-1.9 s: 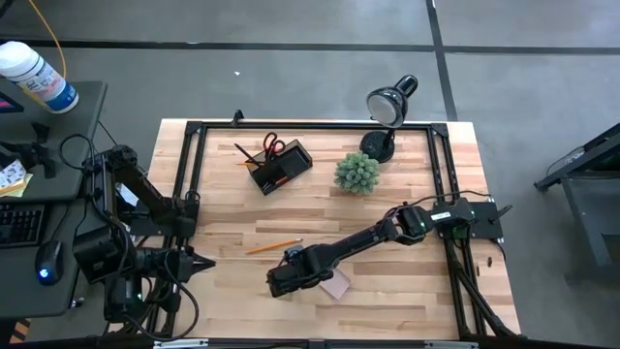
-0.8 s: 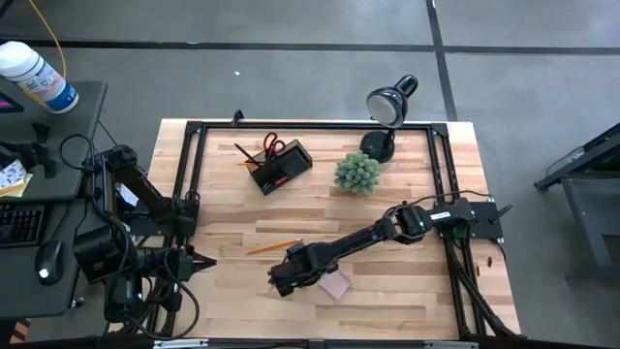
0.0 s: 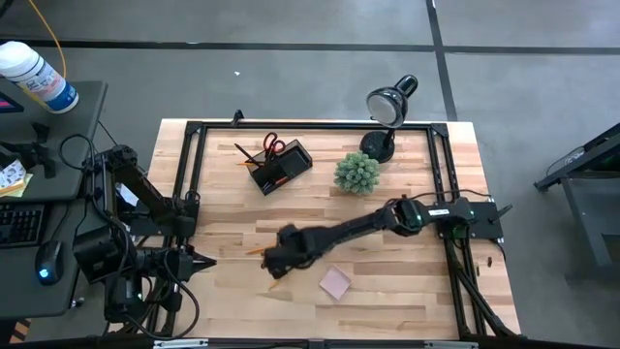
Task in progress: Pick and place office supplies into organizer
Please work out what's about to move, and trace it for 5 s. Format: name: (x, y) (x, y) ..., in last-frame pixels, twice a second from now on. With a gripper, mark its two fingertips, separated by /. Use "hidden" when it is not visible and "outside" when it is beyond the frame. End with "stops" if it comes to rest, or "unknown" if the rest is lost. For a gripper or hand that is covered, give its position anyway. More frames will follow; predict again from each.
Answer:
robot's left gripper: (216, 262)/(216, 263) (218, 259)/(218, 260) (221, 253)/(221, 254) (222, 251)/(222, 251) (222, 251)/(222, 251) (222, 251)/(222, 252) (220, 256)/(220, 256) stops
robot's right gripper: (294, 254)/(294, 254) (286, 206)/(286, 206) (274, 183)/(274, 183) (269, 175)/(269, 175) (270, 177)/(269, 173) (267, 201)/(265, 196) (293, 240)/(291, 236) (304, 242)/(303, 238) stops

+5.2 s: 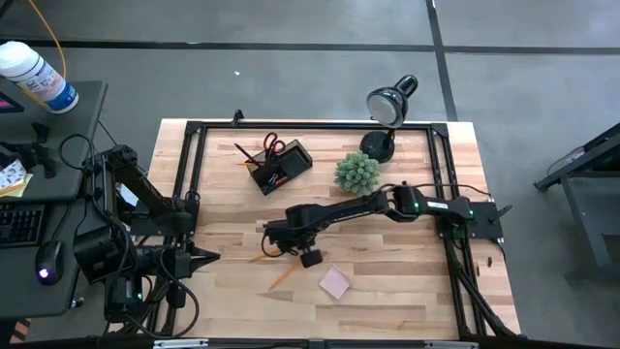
orange pencil: (275, 252) (265, 245) (264, 238) (262, 233) (262, 233) (262, 233) (262, 233) (262, 233) (262, 235) (263, 231) (263, 225)
robot's right gripper: (302, 241)/(302, 241) (290, 228)/(290, 228) (292, 230)/(291, 227) (290, 227)/(289, 222) (290, 223)/(289, 218) (289, 224)/(287, 219) (289, 224)/(287, 220) (291, 227)/(289, 222) (290, 227)/(290, 227) (289, 223)/(289, 223) (288, 217)/(288, 217)

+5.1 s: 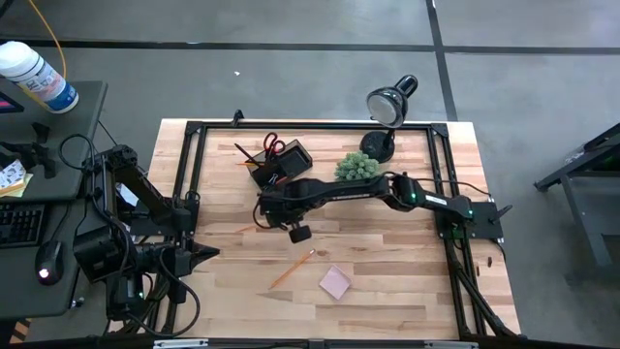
orange pencil: (263, 224) (267, 203) (256, 179) (244, 156) (257, 154) (274, 169) (280, 195) (284, 219) (288, 224) stops
robot's left gripper: (219, 251)/(219, 252) (218, 251)/(218, 252) (215, 252)/(215, 252) (220, 244)/(220, 244) (234, 221)/(235, 222) (242, 193)/(242, 193) (241, 178)/(241, 179) (224, 154)/(224, 154) (210, 140)/(211, 141) (210, 141)/(210, 142) (216, 157)/(217, 157)
robot's right gripper: (287, 216)/(287, 216) (284, 198)/(284, 198) (282, 177)/(282, 176) (278, 160)/(278, 160) (276, 147)/(276, 147) (274, 141)/(274, 141) (282, 146)/(282, 146) (291, 178)/(291, 178) (310, 211)/(310, 211) stops

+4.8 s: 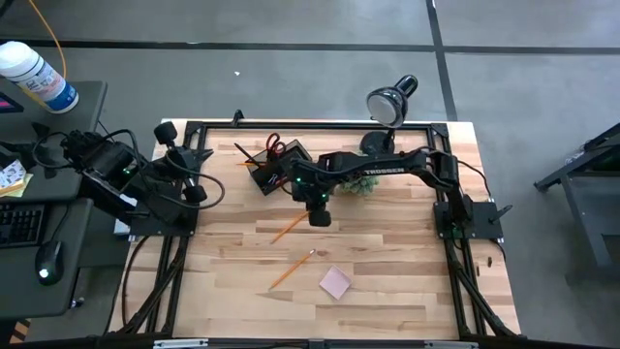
robot's left gripper: (213, 151)/(213, 151) (223, 176)/(223, 176) (240, 192)/(240, 192) (242, 186)/(242, 187) (241, 185)/(242, 185) (240, 183)/(240, 183) (240, 183)/(240, 183) (239, 181)/(239, 181) (239, 179)/(239, 179) (236, 187)/(236, 187) (232, 201)/(233, 201)

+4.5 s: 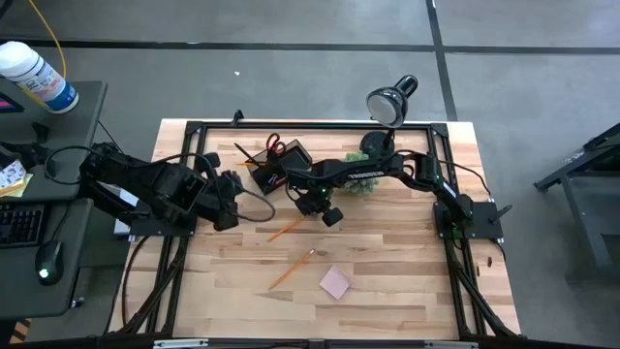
robot's left gripper: (236, 187)/(236, 187) (232, 201)/(233, 201) (241, 223)/(241, 224) (253, 227)/(254, 227) stops

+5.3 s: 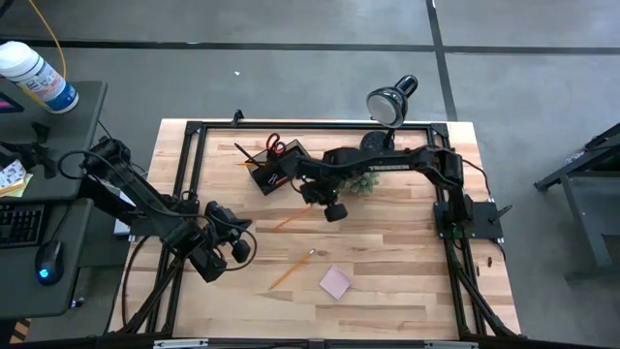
robot's left gripper: (252, 222)/(252, 222) (252, 206)/(253, 206) (268, 204)/(268, 204) (268, 215)/(268, 215) (267, 227)/(267, 228) (270, 230)/(270, 231) (277, 233)/(277, 233) (284, 245)/(286, 249) stops
robot's right gripper: (319, 203)/(319, 203) (313, 190)/(313, 190) (314, 195)/(314, 195) (318, 225)/(318, 225) (334, 246)/(334, 246) (353, 254)/(353, 254) (362, 282)/(362, 282) (365, 301)/(365, 300) (348, 302)/(353, 296) (340, 290)/(349, 285) (347, 290)/(355, 285)

